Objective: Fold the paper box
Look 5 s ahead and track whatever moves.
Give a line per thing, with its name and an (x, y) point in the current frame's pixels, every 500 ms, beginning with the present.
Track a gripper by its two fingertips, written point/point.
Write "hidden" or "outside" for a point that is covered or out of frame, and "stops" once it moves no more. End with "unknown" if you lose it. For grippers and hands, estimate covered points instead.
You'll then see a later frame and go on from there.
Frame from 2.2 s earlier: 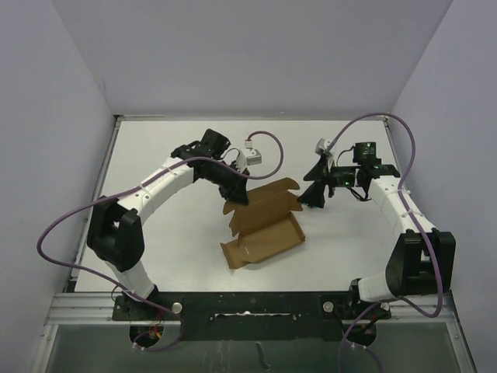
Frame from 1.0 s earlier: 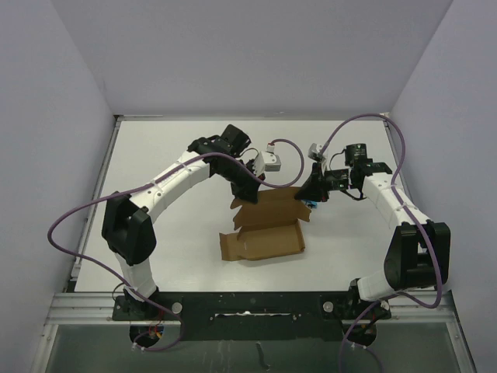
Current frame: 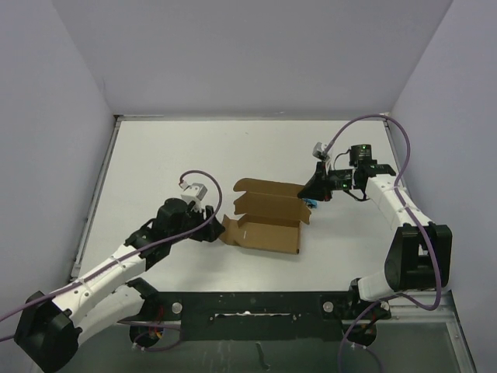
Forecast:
robot's left gripper: (211, 225)/(223, 228) (214, 223)/(224, 223) (229, 222)/(230, 222) (236, 221)/(237, 221) (243, 219)/(244, 220) (254, 212)/(255, 212) (238, 215)/(240, 216) (223, 241)/(224, 241) (239, 232)/(240, 232) (233, 220)/(237, 221) (232, 208)/(236, 209)

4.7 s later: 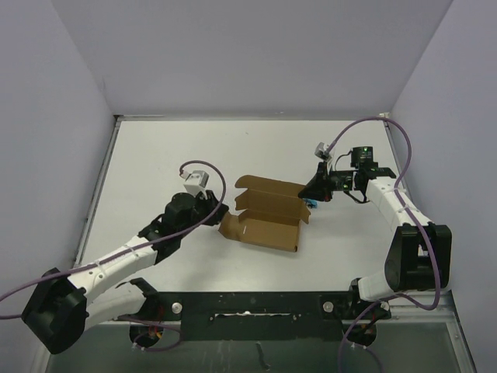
robot's left gripper: (224, 207)/(228, 207) (230, 202)/(236, 204) (231, 193)/(237, 196) (233, 197)/(238, 200) (234, 190)/(237, 192) (236, 188)/(238, 190) (235, 191)/(238, 193) (222, 198)/(227, 201) (214, 222)/(221, 223) (221, 223)/(222, 224) (228, 221)/(229, 221)

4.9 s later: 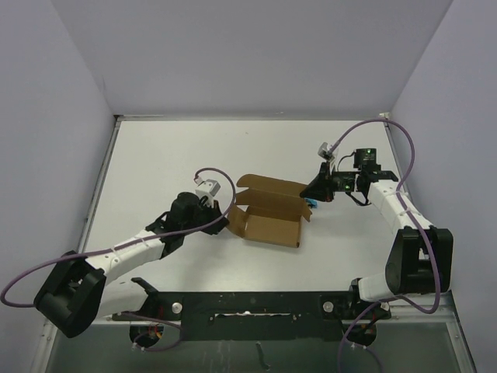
robot's left gripper: (227, 221)/(228, 221) (228, 219)/(229, 219) (230, 216)/(231, 217) (233, 213)/(235, 214) (238, 212)/(240, 213) (235, 209)/(242, 212) (212, 198)/(222, 200) (214, 212)/(222, 212) (229, 210)/(236, 210) (236, 212)/(244, 212) (242, 214)/(250, 214)

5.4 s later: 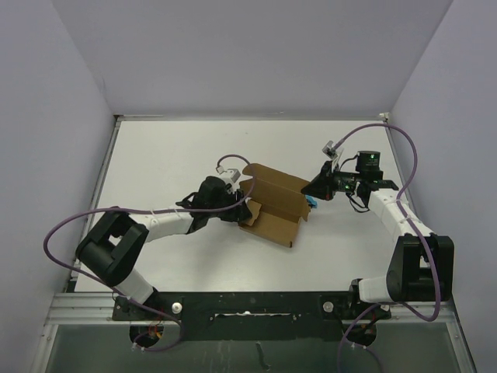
brown cardboard box: (273, 204) (273, 205) (272, 206) (271, 206) (272, 206) (271, 209) (271, 211) (273, 214) (273, 214) (270, 218) (269, 219)
robot's left gripper: (242, 213)/(251, 215) (240, 216)/(246, 217) (240, 215)/(242, 216) (237, 214)/(244, 217) (237, 212)/(246, 215) (218, 201)/(240, 208) (215, 184)/(231, 193) (218, 183)/(230, 193) (229, 191)/(236, 203) (243, 200)/(246, 205) (244, 200)/(245, 201)

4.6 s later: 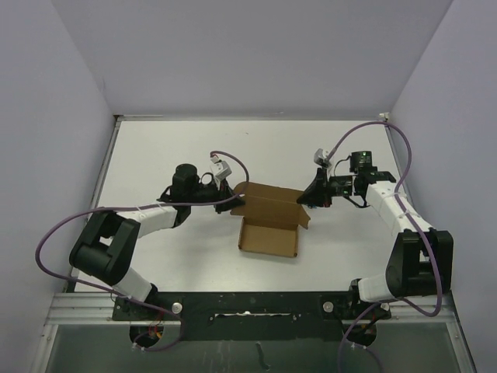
brown cardboard box: (269, 219) (269, 219) (263, 223) (258, 221) (257, 221) (256, 219) (250, 213) (246, 203) (247, 197) stops
small blue toy car: (310, 204) (310, 204) hidden (308, 200) (307, 200) hidden hidden (303, 200) stops
robot's left gripper: (245, 201)/(245, 202) (243, 201)/(244, 202) (243, 202)/(243, 203) (233, 203)/(234, 203) (230, 205)/(231, 205) (229, 203)/(230, 204) (222, 203)/(223, 204) (215, 196)/(217, 197) (218, 194)/(220, 195) stops
robot's right gripper: (297, 200)/(297, 199) (304, 199)/(308, 182) (276, 257)/(268, 237) (269, 262)/(262, 243) (265, 259)/(261, 247) (268, 247)/(266, 242) (276, 240)/(271, 221) (302, 202)/(309, 184) (307, 208)/(315, 198) (307, 208)/(312, 200) (305, 206)/(312, 195)

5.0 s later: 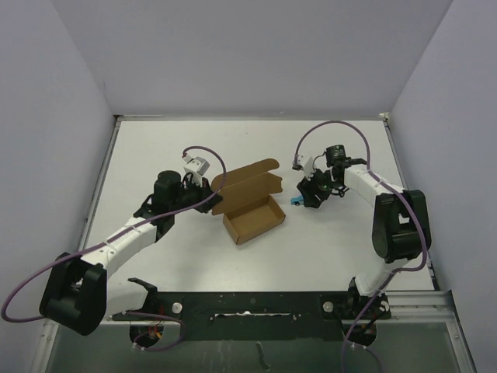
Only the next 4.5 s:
brown cardboard box: (249, 200) (250, 204) (250, 204) (252, 206) (253, 205) (254, 205) (256, 205) (257, 205) stops
small blue toy car: (299, 200) (299, 200) (299, 200) (273, 207) (260, 226) (260, 230) (263, 231) (267, 231) stops
robot's right gripper: (305, 205)/(312, 195) (303, 203)/(307, 195) (303, 201)/(305, 198) (284, 207)/(284, 202) (265, 227)/(264, 223) (264, 232)/(263, 220) (283, 207)/(285, 191) (296, 198)/(306, 180) (288, 197)/(297, 185) (287, 195)/(294, 186)

